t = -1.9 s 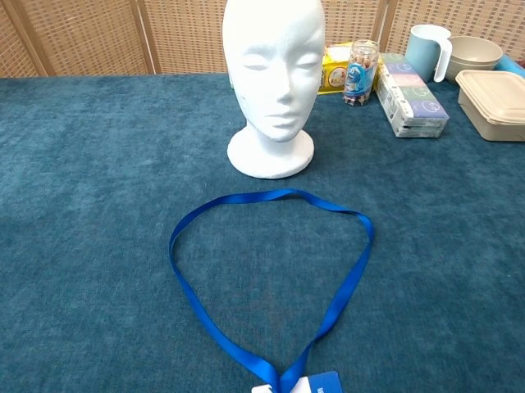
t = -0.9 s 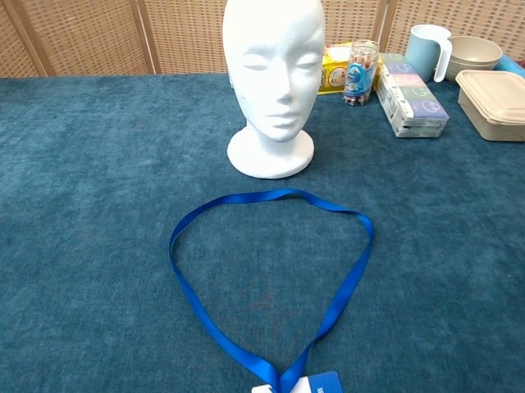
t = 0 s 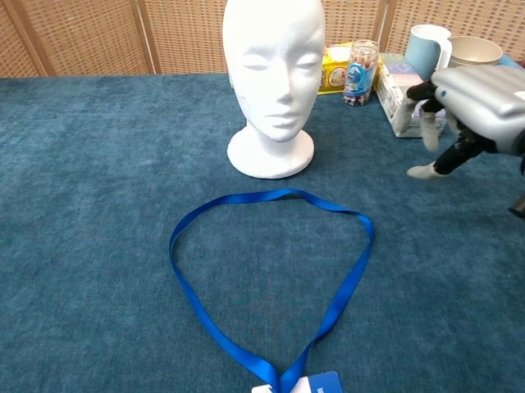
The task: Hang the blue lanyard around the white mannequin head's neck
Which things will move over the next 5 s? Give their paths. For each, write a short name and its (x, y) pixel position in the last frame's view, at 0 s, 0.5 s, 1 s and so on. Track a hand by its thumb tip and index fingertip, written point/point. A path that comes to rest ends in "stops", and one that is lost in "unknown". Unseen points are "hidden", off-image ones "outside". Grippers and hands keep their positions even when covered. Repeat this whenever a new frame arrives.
right robot hand: (409, 172)/(399, 132) (372, 200)/(367, 161) (361, 210)/(358, 174) (361, 216)/(361, 186) (361, 218)/(364, 193) (367, 214)/(372, 196) (370, 212)/(375, 198) (370, 209)/(375, 199) (369, 204)/(375, 200) (364, 203)/(370, 200) (359, 206)/(364, 203)

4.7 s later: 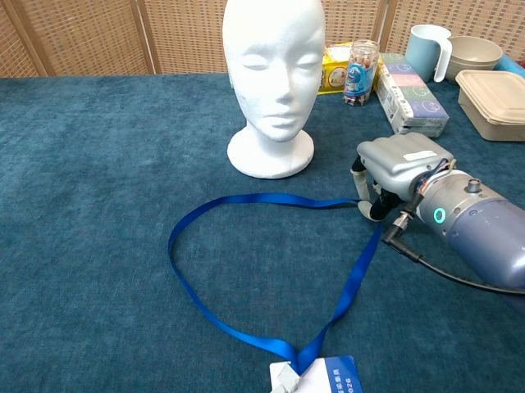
blue lanyard with ID badge: (286, 296) (287, 296) (288, 298) (289, 299) (289, 300) (290, 301) (291, 301) (293, 301) (294, 299) (291, 283) (267, 246)
left robot hand: outside (98, 150)/(98, 114) (154, 170)/(151, 145) (188, 195)/(184, 172) (212, 206)/(206, 186) (220, 209)/(210, 193) (221, 210)/(209, 199) (220, 208)/(207, 202) (216, 199)/(202, 197) (192, 156)/(176, 156) (143, 79)/(121, 81)
right robot hand: (360, 204)/(366, 201) (358, 208)/(363, 204) (358, 216)/(362, 213) (361, 220)/(365, 217) (364, 223)/(368, 220) (367, 225)/(372, 221) (371, 227)/(375, 223) (373, 227)/(377, 223) (376, 225)/(380, 222) (366, 201)/(371, 198) (367, 135)/(372, 131)

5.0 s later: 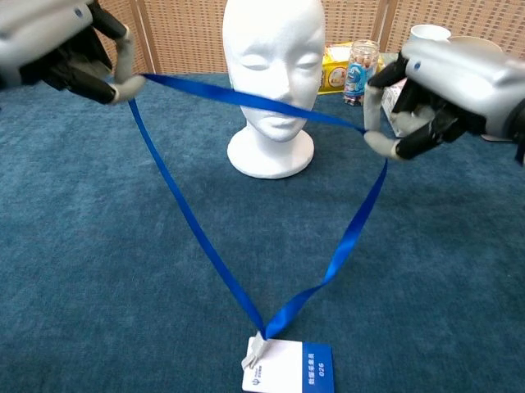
blue lanyard with ID badge: (267, 246) (269, 150) (272, 111) (272, 102) (274, 100) (277, 89) (288, 89) (289, 93) (304, 118) (303, 144) (302, 149)
left robot hand: (143, 79)/(121, 81) outside outside outside outside outside outside outside (191, 2)/(189, 0) outside outside
right robot hand: (367, 135)/(372, 131) (401, 23)/(407, 22) outside outside outside outside outside outside outside outside outside

